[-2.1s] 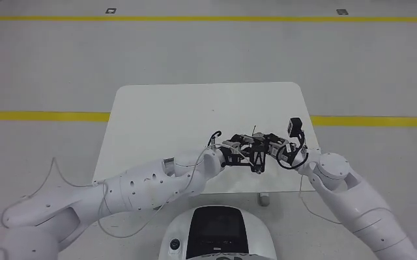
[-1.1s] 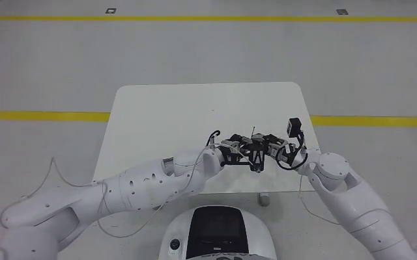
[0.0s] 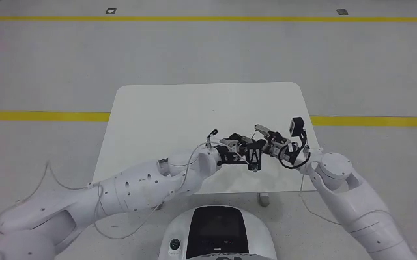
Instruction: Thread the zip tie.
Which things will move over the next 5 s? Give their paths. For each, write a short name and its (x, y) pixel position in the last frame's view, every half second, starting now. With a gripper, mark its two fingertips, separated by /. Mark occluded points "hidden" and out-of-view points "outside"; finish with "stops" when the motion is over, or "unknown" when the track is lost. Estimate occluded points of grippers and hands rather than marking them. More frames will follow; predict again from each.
black zip tie: (252, 137) (248, 135) (243, 132) (238, 128) (232, 123) (231, 123) (233, 126) (235, 129) (239, 129) (243, 133) (245, 136)
robot's left gripper: (252, 140)/(252, 140) (251, 138)/(251, 138) (237, 134)/(237, 134) (229, 131)/(230, 131) (226, 120)/(226, 120) (225, 119)/(225, 119) (220, 125)/(220, 125) (224, 125)/(224, 125) (233, 126)/(233, 126) (235, 131)/(235, 131) (236, 134)/(236, 134)
robot's right gripper: (256, 125)/(253, 144) (261, 121)/(257, 148) (273, 117)/(266, 143) (273, 118)/(266, 144) (273, 118)/(266, 144) (273, 118)/(266, 144) (273, 118)/(266, 144) (274, 119)/(265, 145) (284, 120)/(267, 145) (281, 130)/(262, 150) (276, 132)/(260, 148)

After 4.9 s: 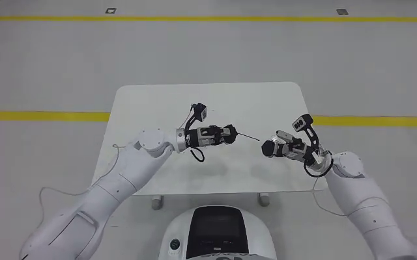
robot's left gripper: (237, 133)/(237, 132) (237, 135)/(237, 135) (237, 135)/(237, 135) (237, 135)/(237, 135) (237, 135)/(237, 135) (237, 135)/(237, 135) (237, 135)/(237, 135) (237, 135)/(237, 135) (237, 135)/(237, 135) (237, 135)/(237, 135) (232, 145)/(235, 125)
robot's right gripper: (279, 132)/(261, 148) (268, 139)/(257, 151) (270, 137)/(257, 150) (262, 139)/(256, 145) (259, 139)/(256, 143) stops

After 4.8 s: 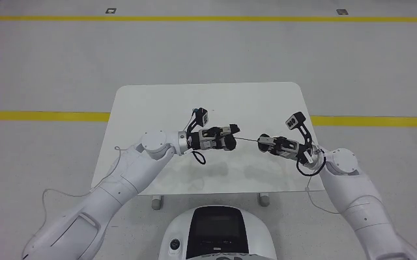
black zip tie: (246, 139) (249, 139) (250, 141) (247, 144) (244, 144) stops
robot's left gripper: (235, 141)/(238, 129) (233, 150)/(237, 128) (239, 159)/(244, 138) (243, 158)/(246, 137) (245, 160)/(249, 139) (245, 159)/(248, 138) (245, 159)/(249, 138) (243, 157)/(246, 135) (243, 156)/(245, 134) (246, 155)/(248, 137) (246, 156)/(249, 137)
robot's right gripper: (257, 140)/(257, 140) (257, 139)/(257, 139) (261, 139)/(261, 140) (259, 142)/(258, 143) (254, 143)/(253, 143) stops

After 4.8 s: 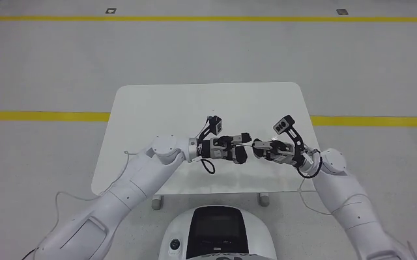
robot's left gripper: (245, 156)/(249, 137) (247, 155)/(249, 138) (247, 154)/(250, 139) (246, 153)/(250, 139) (247, 151)/(250, 140) (248, 150)/(250, 142) (248, 150)/(250, 142) (248, 150)/(250, 142) (248, 149)/(250, 143) (248, 150)/(250, 145) (249, 148)/(249, 148)

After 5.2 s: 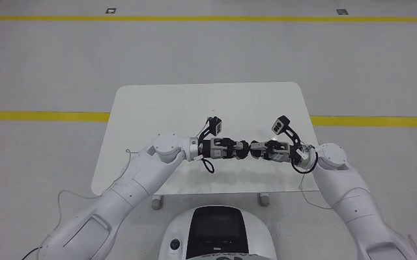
black zip tie: (240, 149) (240, 149) (240, 149) (241, 150) (238, 148) (235, 149) (234, 136) stops
robot's left gripper: (249, 148)/(249, 147) (249, 149)/(250, 148) (250, 149)/(250, 149) (251, 150)/(251, 150) (248, 147)/(248, 147) (246, 148)/(246, 147) (243, 133)/(243, 133) stops
robot's right gripper: (248, 147)/(248, 147) (249, 148)/(248, 148) (248, 148)/(248, 148) (268, 134)/(254, 151) (274, 132)/(255, 153) (274, 132)/(255, 153) (274, 132)/(255, 153) (275, 131)/(262, 149) (272, 128)/(279, 139) (276, 122)/(287, 130) (272, 125)/(291, 125)

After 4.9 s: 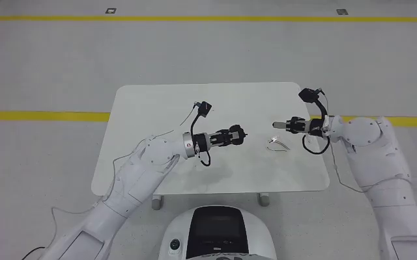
robot's right gripper: (272, 125)/(291, 125) (272, 128)/(294, 120) (269, 132)/(293, 119) (269, 141)/(293, 123) (266, 150)/(288, 130) (265, 151)/(287, 132) (272, 148)/(296, 129) (276, 146)/(287, 136) (277, 147)/(277, 147) (273, 152)/(273, 151) (275, 152)/(276, 151)

